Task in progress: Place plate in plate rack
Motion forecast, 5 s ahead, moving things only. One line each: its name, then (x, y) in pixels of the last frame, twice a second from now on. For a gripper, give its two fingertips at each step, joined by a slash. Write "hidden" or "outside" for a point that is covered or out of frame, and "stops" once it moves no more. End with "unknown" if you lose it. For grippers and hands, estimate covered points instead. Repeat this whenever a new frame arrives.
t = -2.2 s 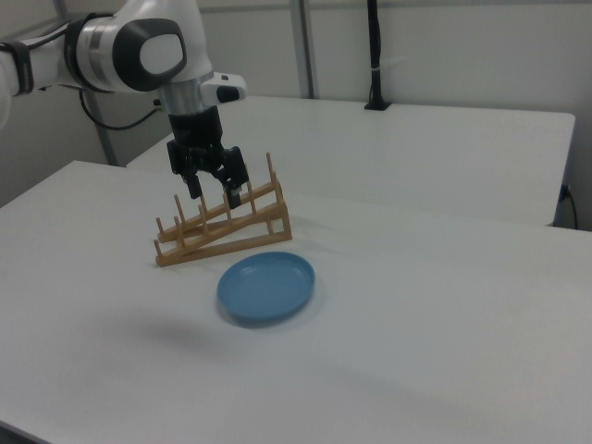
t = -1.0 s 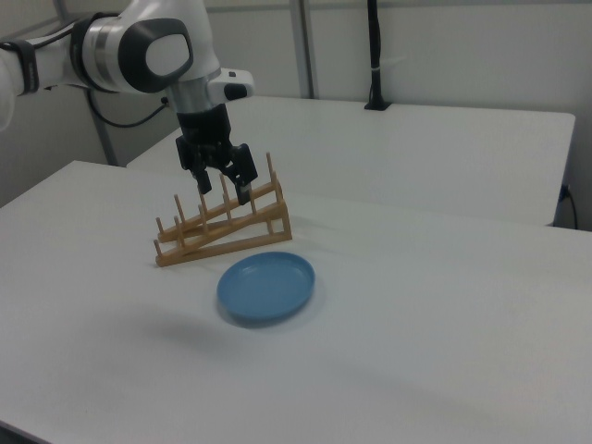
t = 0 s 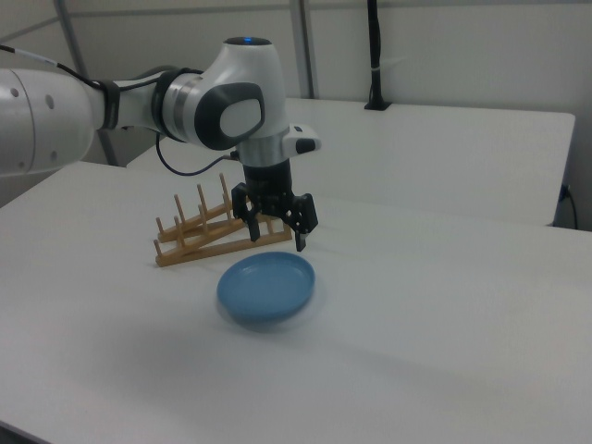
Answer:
blue plate: (266, 287) (266, 287) (266, 287) (266, 287) (266, 287) (266, 287) (266, 287) (267, 285) (268, 283) (268, 280) (276, 248)
gripper: (301, 249)/(259, 240) (311, 260)/(269, 251) (316, 272)/(276, 264) (332, 292)/(297, 285) (333, 298)/(305, 293) (322, 289)/(304, 285) (321, 288)/(305, 285) (320, 291)/(306, 288) (316, 292)/(310, 291) (315, 289)/(312, 288) (316, 275)/(314, 275)

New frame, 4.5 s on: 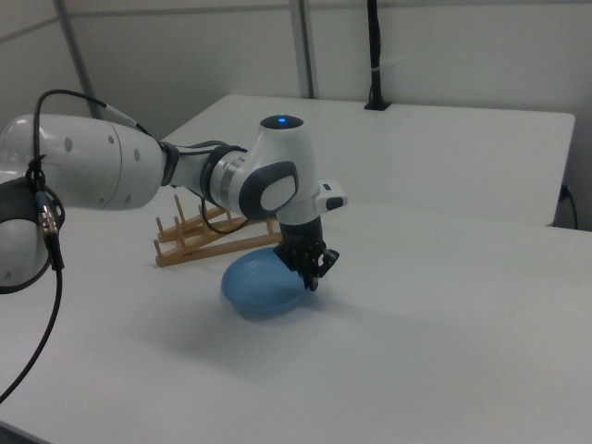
blue plate: (268, 281) (276, 249) (283, 217) (288, 185) (274, 159) (261, 133) (251, 132) (246, 140) (243, 150) (241, 154) (240, 163)
gripper: (315, 289)/(312, 288) (316, 276)/(314, 276) (320, 230)/(317, 229) (331, 166)/(329, 166) (309, 112)/(307, 113) (283, 95)/(282, 97) (270, 94)/(268, 96) (260, 99)/(259, 100) (254, 111)/(252, 113) (252, 116)/(251, 118) (246, 123)/(243, 127)

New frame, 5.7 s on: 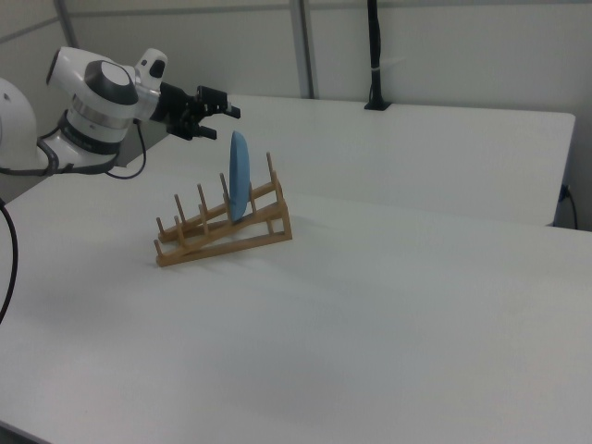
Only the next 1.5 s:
gripper: (240, 115)/(218, 135) (196, 146)/(172, 142) (180, 178)/(151, 171) (201, 182)/(164, 177)

